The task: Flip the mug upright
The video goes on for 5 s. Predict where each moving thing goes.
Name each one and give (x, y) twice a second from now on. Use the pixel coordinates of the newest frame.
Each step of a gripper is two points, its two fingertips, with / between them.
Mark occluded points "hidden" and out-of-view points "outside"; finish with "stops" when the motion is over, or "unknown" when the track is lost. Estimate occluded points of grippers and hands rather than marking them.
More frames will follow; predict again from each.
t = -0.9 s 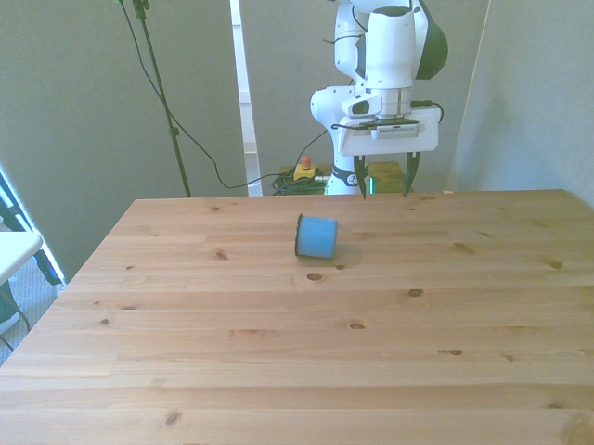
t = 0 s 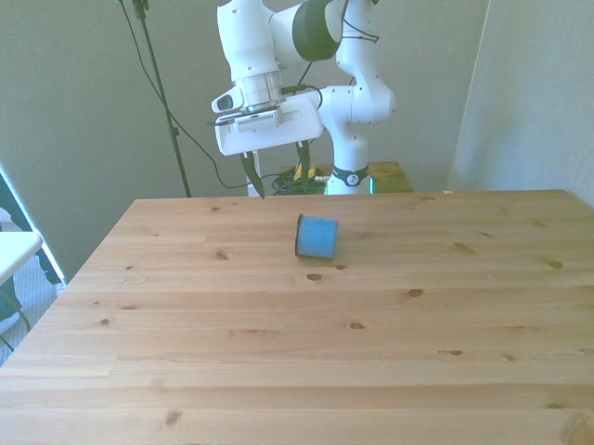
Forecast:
blue enamel mug: (316, 237) (316, 237) (316, 237) (316, 237) (316, 237) (316, 237) (316, 237) (317, 237) (316, 236) (308, 228) (303, 223)
gripper: (277, 180)/(316, 176) (268, 211)/(305, 199) (285, 225)/(318, 207) (294, 231)/(324, 208) (305, 236)/(330, 210) (313, 234)/(337, 206) (316, 232)/(337, 203) (313, 229)/(328, 207) (318, 222)/(323, 214) (319, 217)/(319, 217) (324, 190)/(324, 190)

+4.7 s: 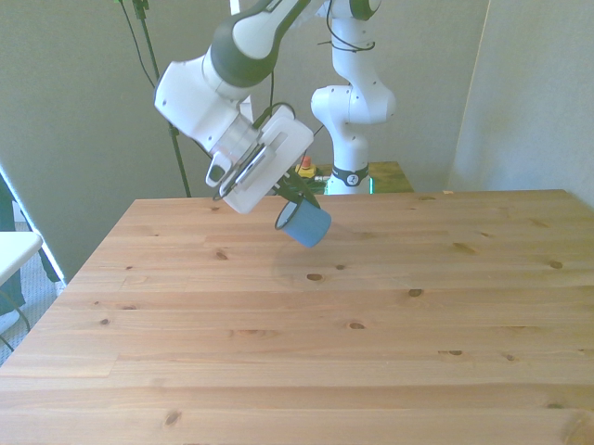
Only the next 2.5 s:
blue enamel mug: (303, 222) (303, 224) (303, 225) (297, 237) stops
gripper: (316, 210)/(316, 210) (333, 187)/(333, 187) (323, 220)/(323, 220) (316, 234)/(316, 234) (315, 234)/(315, 234) (308, 228)/(321, 229)

